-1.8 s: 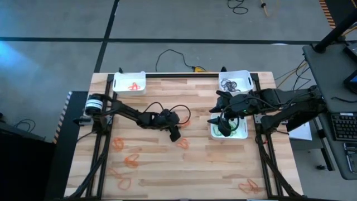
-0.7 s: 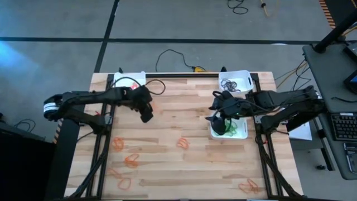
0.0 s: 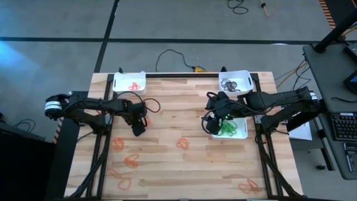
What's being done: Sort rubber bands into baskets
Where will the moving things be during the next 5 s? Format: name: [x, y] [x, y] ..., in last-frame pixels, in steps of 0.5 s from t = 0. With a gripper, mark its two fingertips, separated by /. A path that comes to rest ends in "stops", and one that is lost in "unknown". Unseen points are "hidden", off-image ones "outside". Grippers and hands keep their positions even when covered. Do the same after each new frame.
orange rubber band: [146, 121] [147, 122] [148, 123] hidden hidden [143, 93] [132, 87] [132, 87] hidden [134, 86] [134, 86]
orange rubber band: [147, 122] [148, 123] [149, 124] hidden hidden [157, 117] stops
robot's left gripper: [138, 125]/[139, 127] [139, 125]/[139, 126] [145, 125]/[145, 130] [145, 126]/[146, 129] [154, 122]/[154, 122] [143, 84]/[143, 84] [134, 84]/[134, 84] [134, 84]/[139, 86] [158, 98]/[160, 103] [162, 114]/[161, 121] [158, 132]/[156, 140]
robot's right gripper: [202, 117]/[205, 109] [202, 116]/[205, 108] [202, 115]/[205, 107] [202, 115]/[205, 107] [206, 115]/[209, 107] [210, 118]/[213, 110] [209, 119]/[213, 112] [209, 120]/[213, 112] [218, 156]/[221, 147] [244, 191]/[252, 180] [250, 191]/[255, 181]

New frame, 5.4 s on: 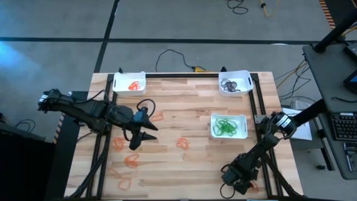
orange rubber band: [248, 188] hidden hidden hidden hidden hidden [177, 126] [177, 125] hidden hidden [133, 87]
orange rubber band: [253, 186] hidden hidden hidden hidden hidden [182, 124] stops
robot's left gripper: [158, 131]/[156, 139] [149, 142]/[146, 150] [140, 155]/[137, 164] [137, 157]/[136, 165] [148, 133]/[150, 141] [171, 125]/[171, 133] [174, 123]/[174, 130] [171, 125]/[171, 127] [166, 112]/[166, 112] [138, 81]/[138, 81] [135, 82]/[136, 82]
robot's right gripper: [253, 186]/[256, 181] [244, 184]/[244, 184] [195, 151]/[195, 151] [183, 121]/[183, 121] [181, 124]/[184, 121] [184, 134]/[187, 129] [189, 141]/[193, 135] [194, 137]/[197, 131] [203, 123]/[204, 115] [204, 103]/[205, 95] [202, 93]/[205, 86]

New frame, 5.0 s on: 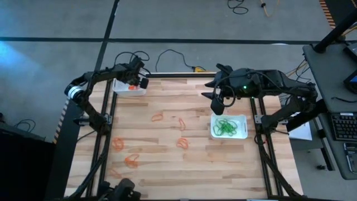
orange rubber band: [157, 117] [157, 117] [157, 117] hidden hidden hidden [135, 86] [135, 86] hidden [137, 84] [137, 84]
robot's left gripper: [135, 82]/[136, 82] [141, 79]/[145, 81] [152, 108]/[156, 113] [156, 113]/[161, 120] [156, 116]/[159, 119] [154, 103]/[154, 103] [136, 79]/[136, 79] [137, 82]/[138, 83] [141, 84]/[147, 86] [167, 112]/[172, 116] [177, 119]/[183, 121]
robot's right gripper: [202, 93]/[205, 86] [201, 92]/[204, 85] [202, 97]/[203, 89] [200, 98]/[202, 90] [198, 97]/[201, 90] [198, 94]/[201, 87] [198, 91]/[201, 84] [198, 95]/[200, 88] [202, 100]/[203, 93] [210, 119]/[211, 111] [215, 128]/[216, 120]

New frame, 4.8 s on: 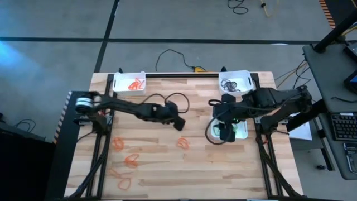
robot's left gripper: [175, 117]/[181, 120] [181, 120]/[187, 122] [188, 123]/[189, 123] [175, 106]/[175, 106] [140, 80]/[140, 80] [137, 81]/[137, 82] [137, 78]/[142, 80] [159, 108]/[162, 114] [177, 132]/[180, 138] [178, 137]/[180, 139] [176, 137]/[176, 138]
robot's right gripper: [215, 126]/[215, 118] [216, 128]/[217, 120] [216, 128]/[217, 120] [215, 125]/[215, 118] [206, 114]/[207, 107] [202, 106]/[205, 100] [202, 105]/[205, 99] [203, 111]/[204, 104] [213, 135]/[212, 128] [216, 147]/[217, 140] [215, 148]/[217, 141]

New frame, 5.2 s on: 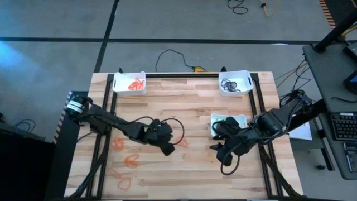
orange rubber band: [181, 142] [181, 142] [181, 142] [181, 142] hidden hidden hidden hidden hidden [152, 124] [152, 124]
robot's left gripper: [173, 135]/[173, 135] [176, 138]/[177, 140] [176, 135]/[179, 138] [176, 138]/[178, 140] [180, 143]/[180, 143] [171, 127]/[171, 127] [155, 117]/[155, 117] [154, 129]/[154, 130] [148, 123]/[153, 127] [147, 126]/[150, 128] [148, 127]/[148, 127]
robot's right gripper: [211, 147]/[213, 139] [203, 152]/[205, 145] [204, 158]/[206, 151] [205, 160]/[207, 152] [207, 163]/[209, 155] stops

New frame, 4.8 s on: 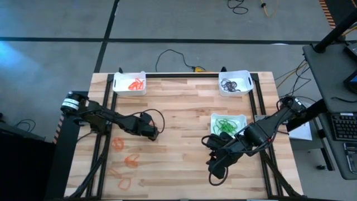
orange rubber band: [152, 124] hidden [136, 86] stops
robot's left gripper: [147, 127]/[148, 127] [144, 119]/[144, 119] [132, 84]/[132, 84] [130, 80]/[130, 80] [131, 81]/[132, 82] [131, 83]/[139, 87] [141, 120]/[150, 124] [148, 122]/[153, 125] [153, 126]/[153, 126] [151, 109]/[151, 109] [155, 120]/[157, 122]
robot's right gripper: [208, 163]/[210, 156] [205, 158]/[207, 151] [192, 127]/[193, 120] [192, 101]/[192, 95] [198, 98]/[199, 92] [201, 103]/[202, 97] [193, 130]/[195, 124] [193, 148]/[195, 143] [191, 142]/[193, 138] [189, 134]/[190, 130] [189, 136]/[191, 129]

